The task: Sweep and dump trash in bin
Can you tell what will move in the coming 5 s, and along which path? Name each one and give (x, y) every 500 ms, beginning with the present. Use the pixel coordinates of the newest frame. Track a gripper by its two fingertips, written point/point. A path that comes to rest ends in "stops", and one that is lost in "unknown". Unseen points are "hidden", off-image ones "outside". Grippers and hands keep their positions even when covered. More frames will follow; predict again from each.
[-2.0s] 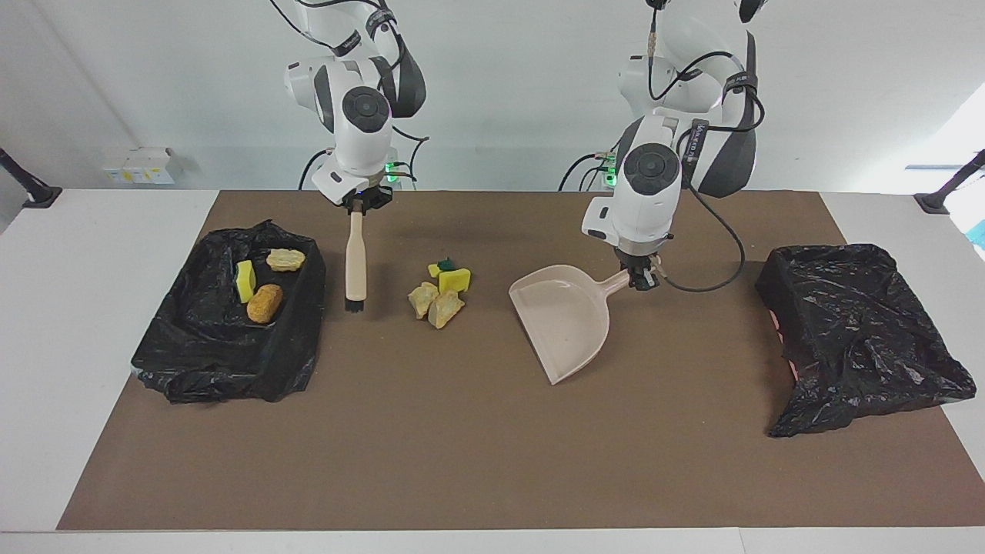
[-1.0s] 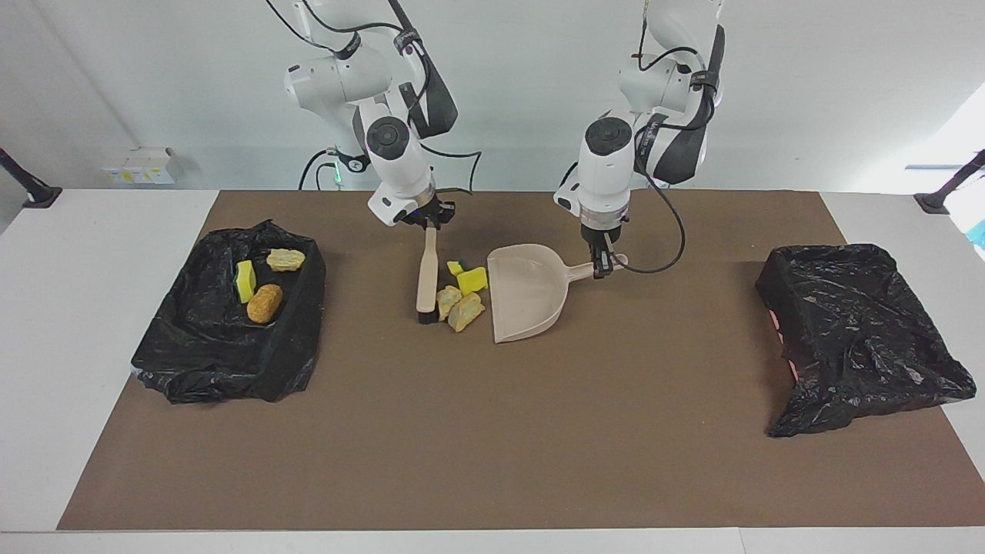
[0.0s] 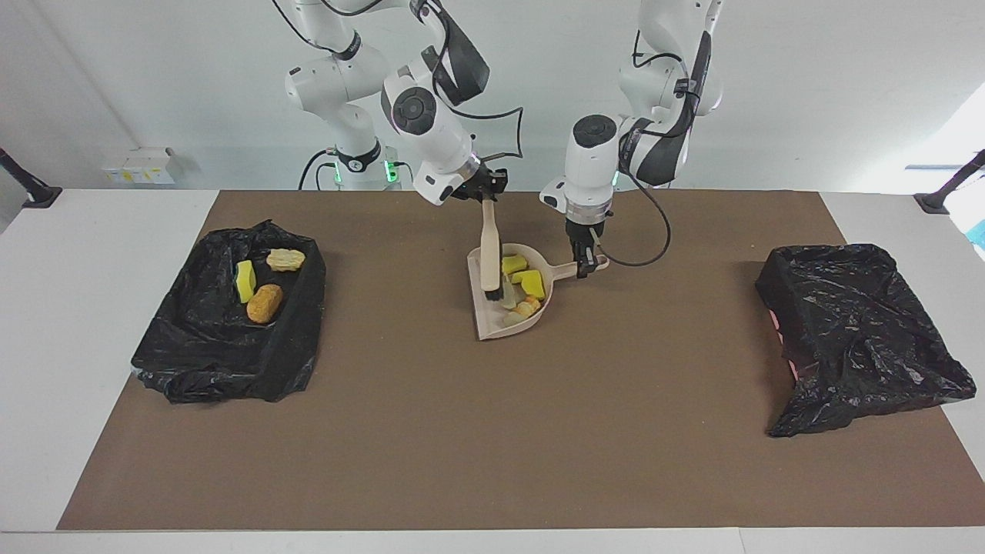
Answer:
beige hand brush: (489, 251) (460, 225) (483, 225) (505, 237) stops
beige dustpan: (514, 288) (536, 309) (582, 320) (621, 315) (698, 299) (780, 288) (857, 285) (906, 284) (935, 274) (925, 267) (834, 289)
yellow-green sponge piece: (514, 265) (530, 285) (574, 291) (614, 286) (687, 271) (765, 260) (832, 260) (852, 266) (844, 270) (845, 271) hidden
yellow sponge piece: (529, 282) (554, 302) (601, 311) (640, 306) (716, 292) (798, 279) (867, 275) (882, 281) (872, 286) (874, 288) hidden
pale bread chunk: (506, 294) (522, 317) (565, 328) (604, 321) (680, 307) (762, 296) (824, 295) (842, 305) stops
crusty bread chunk: (520, 311) (550, 334) (594, 348) (637, 344) (715, 330) (801, 317) (866, 315) (881, 321) stops
robot's left gripper: (578, 267)/(581, 277) (601, 281)/(606, 292) (654, 289)/(660, 301) (699, 288)/(706, 302) (772, 277)/(780, 291) (866, 260)/(876, 273) (956, 239)/(969, 252) outside outside outside (914, 223)/(928, 236)
robot's right gripper: (486, 201)/(496, 199) (456, 174)/(468, 173) (479, 179)/(489, 178) (500, 196)/(511, 196) (495, 200)/(505, 200) (492, 202)/(502, 201) (480, 214)/(513, 214) (447, 236)/(488, 240) (350, 247)/(396, 252) (246, 208)/(296, 214) (205, 164)/(258, 168)

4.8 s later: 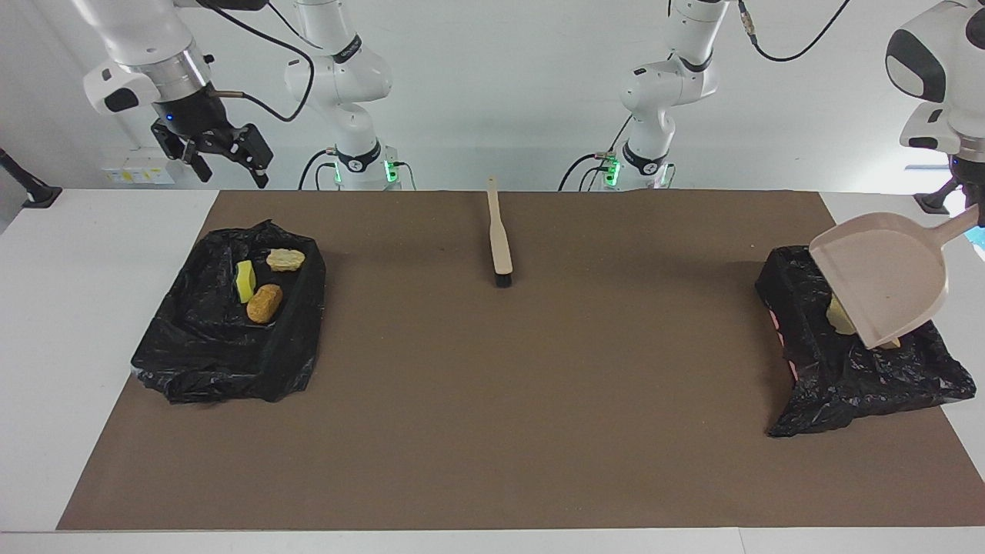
beige dustpan: (883, 274) (779, 305) (693, 332) (607, 357) (531, 371) (497, 367) stops
robot's left gripper: (971, 208)/(983, 222) (842, 239)/(857, 250) (740, 259)/(757, 268) (636, 280)/(652, 287) (541, 302)/(555, 307) (500, 296)/(514, 299) (504, 298)/(523, 300) (532, 303)/(575, 304) (594, 308)/(641, 309) (690, 299)/(741, 303) (758, 283)/(810, 284)

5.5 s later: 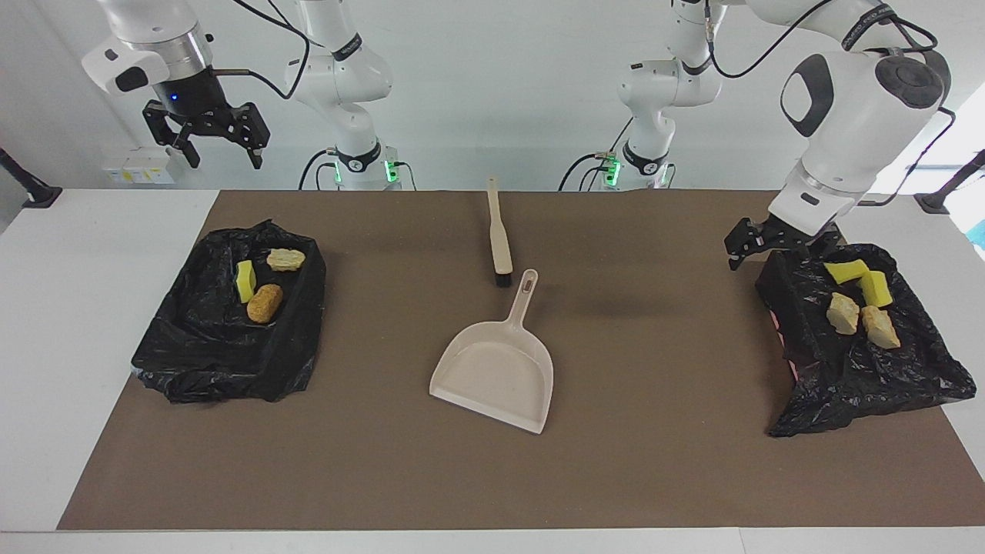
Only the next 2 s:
robot's left gripper: (736, 266)/(788, 268) (733, 240)/(786, 244) (738, 221)/(791, 226) (739, 212)/(793, 216) (739, 211)/(792, 216)

